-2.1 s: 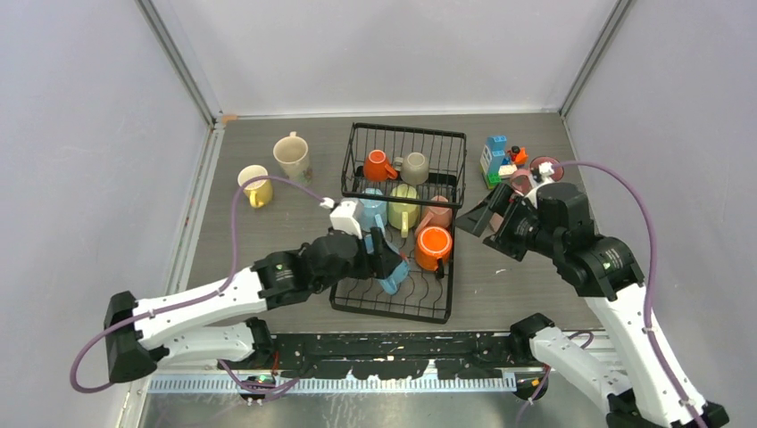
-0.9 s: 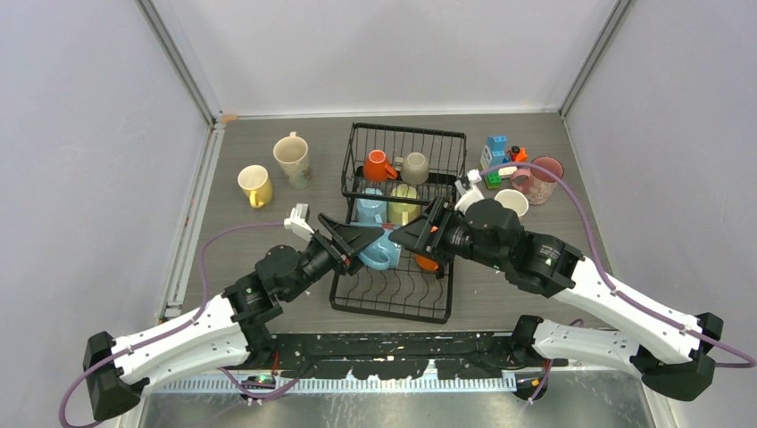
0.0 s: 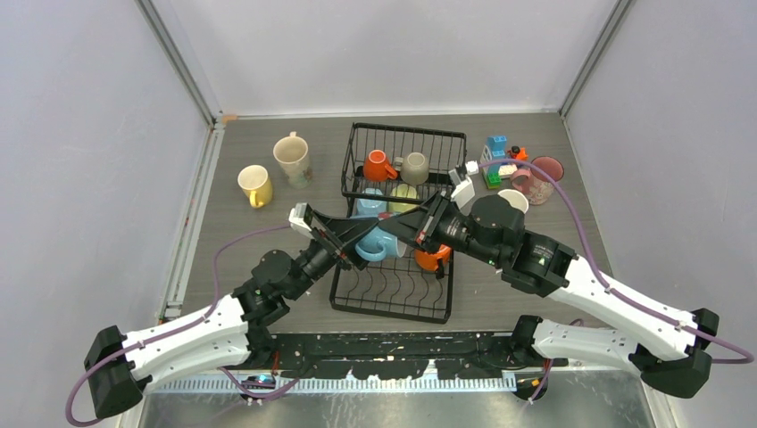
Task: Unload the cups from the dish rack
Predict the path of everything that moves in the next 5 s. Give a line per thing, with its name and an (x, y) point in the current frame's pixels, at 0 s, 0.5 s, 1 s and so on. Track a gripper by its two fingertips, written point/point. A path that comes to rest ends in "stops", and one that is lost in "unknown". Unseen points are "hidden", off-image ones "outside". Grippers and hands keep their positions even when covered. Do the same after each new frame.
blue mug with white interior: (380, 244) (382, 246) (398, 230) (462, 213) (531, 198) (568, 206) (565, 213) (564, 213) (560, 211) (555, 208) (550, 207)
robot's left gripper: (385, 237)/(378, 221) (383, 242)/(376, 224) (377, 244)/(372, 227) (363, 245)/(363, 233) (364, 248)/(373, 241) (369, 265)/(388, 266) (367, 271)/(388, 276) (360, 273)/(380, 279) (356, 275)/(377, 281) stops
robot's right gripper: (382, 224)/(382, 225) (383, 227)/(384, 228) (400, 218)/(401, 219) (443, 141)/(444, 142) (536, 144)/(537, 145) (564, 192)/(565, 194) (561, 200)/(562, 201) (562, 202)/(563, 203) (558, 201)/(559, 202) (554, 196)/(555, 198) (551, 192)/(555, 199)

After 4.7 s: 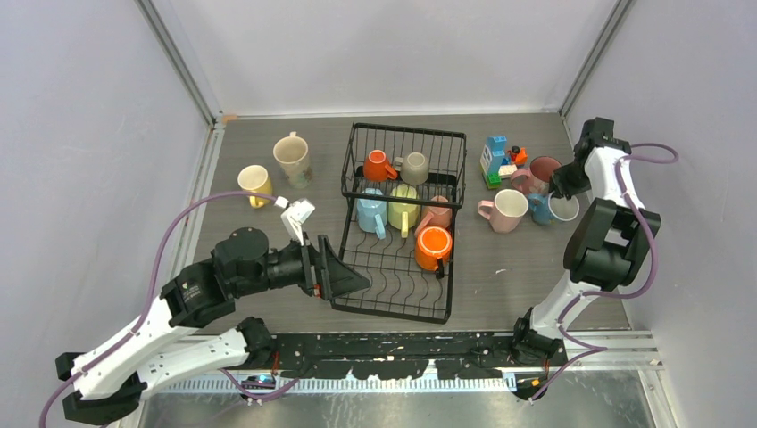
robot's left gripper: (351, 274)/(371, 281) (350, 275)/(370, 282) (349, 276)/(369, 283) (350, 275)/(370, 282) (354, 262)/(377, 269) (390, 278)/(423, 286) (418, 265)/(454, 273) (423, 266)/(447, 271) (422, 268)/(436, 270) (413, 268)/(426, 271) (417, 265)/(428, 267)
robot's right gripper: (552, 194)/(554, 197) (553, 190)/(557, 199) (555, 186)/(560, 197) (560, 179)/(566, 192) (527, 163)/(547, 194) (512, 178)/(537, 207) (507, 195)/(531, 223) (501, 198)/(525, 226) (499, 200)/(523, 228) stops

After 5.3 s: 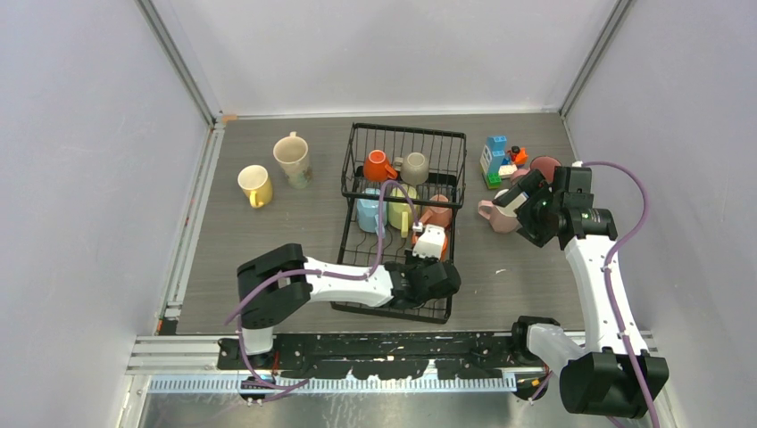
orange mug with black handle: (432, 246) (427, 250) (420, 255) (405, 251) (405, 245) (408, 243) (414, 244) (421, 248) (437, 252) (481, 267) (512, 260)
robot's left gripper: (421, 266)/(425, 267) (414, 274)/(419, 275) (409, 278)/(414, 278) (403, 274)/(407, 273) (408, 268)/(410, 266) (415, 265)/(416, 262) (421, 263)/(422, 261) (425, 266)/(423, 254) (411, 278)/(412, 259) (387, 280)/(397, 267) (378, 280)/(396, 274)
robot's right gripper: (496, 202)/(519, 229) (494, 203)/(517, 230) (479, 220)/(502, 244) (447, 236)/(471, 256) (426, 232)/(446, 250) (413, 233)/(425, 246) (412, 233)/(417, 240) (412, 232)/(412, 234) (431, 237)/(432, 239) (469, 256)/(472, 257) (499, 248)/(501, 250)

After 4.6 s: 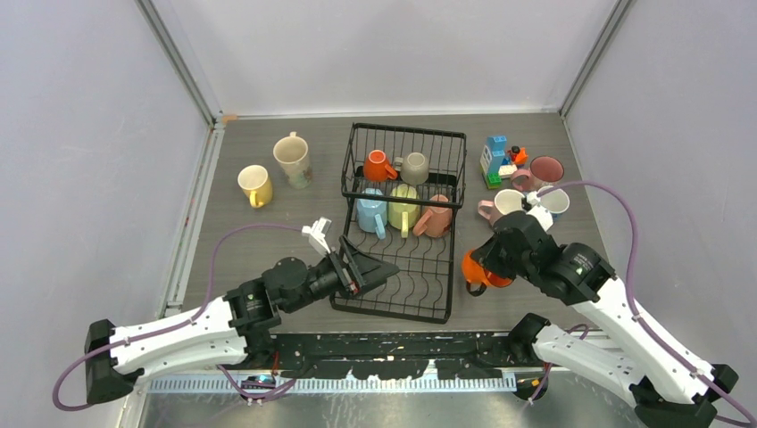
orange mug with black handle: (487, 270) (516, 259) (501, 253) (499, 249) stops
robot's left gripper: (386, 279)/(397, 267) (377, 281)/(394, 275) (371, 283)/(389, 277) (370, 285)/(387, 279) (366, 286)/(382, 280) (361, 289)/(380, 283) (357, 283)/(383, 280) (354, 267)/(379, 266) (365, 252)/(384, 252) (370, 243)/(386, 242) (370, 234)/(385, 233)
robot's right gripper: (475, 256)/(477, 257) (501, 248)/(503, 249) (486, 242)/(488, 243) (486, 239)/(488, 240) (483, 235)/(487, 237) (480, 228)/(493, 234) (476, 212)/(508, 231) (488, 212)/(517, 236) (496, 222)/(523, 247) (495, 230)/(523, 255) (494, 233)/(522, 257)

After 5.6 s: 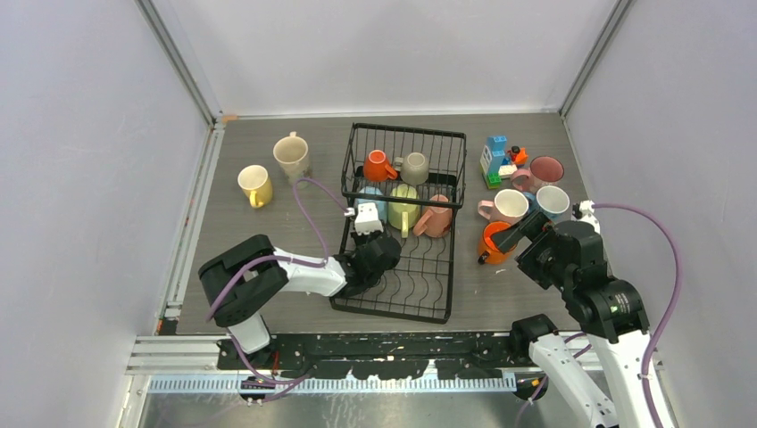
light blue faceted mug: (371, 209) (370, 209) (369, 218) (366, 230) (372, 242) (377, 250) (379, 254) (384, 255) stops
robot's left gripper: (375, 232)/(382, 231) (374, 232)/(379, 231) (372, 242)/(377, 242) (371, 254)/(376, 254) (372, 265)/(377, 266) (379, 276)/(384, 277) (377, 280)/(382, 282) (369, 281)/(381, 284) (368, 275)/(381, 280) (369, 268)/(380, 274) (375, 273)/(380, 277)
robot's right gripper: (493, 236)/(521, 260) (490, 237)/(517, 261) (488, 236)/(514, 260) (483, 238)/(509, 260) (472, 242)/(493, 265) (470, 244)/(492, 266) (466, 248)/(490, 268) (461, 251)/(488, 270) stops

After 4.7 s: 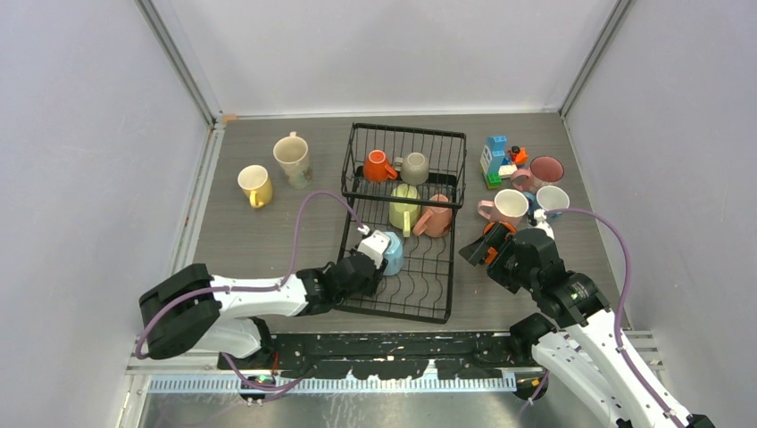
light blue faceted mug: (387, 253) (390, 253) (394, 254) (400, 256) (403, 253) (403, 251) (403, 248) (404, 245) (406, 239) (408, 236) (419, 251)
robot's left gripper: (371, 269)/(381, 275) (376, 273)/(380, 276) (378, 275)/(382, 278) (387, 278)/(391, 279) (395, 277)/(399, 277) (397, 277)/(400, 276) (400, 274)/(403, 273) (403, 270)/(406, 269) (410, 267)/(412, 265) (415, 258)/(415, 255) (418, 277)/(423, 266)
robot's right gripper: (461, 252)/(488, 271) (461, 253)/(488, 272) (462, 251)/(488, 270) (456, 246)/(481, 264) (436, 256)/(461, 273) (421, 257)/(441, 273) (415, 253)/(434, 270) (412, 244)/(424, 260) (407, 235)/(413, 248) (408, 229)/(409, 232) (413, 241)/(415, 245)

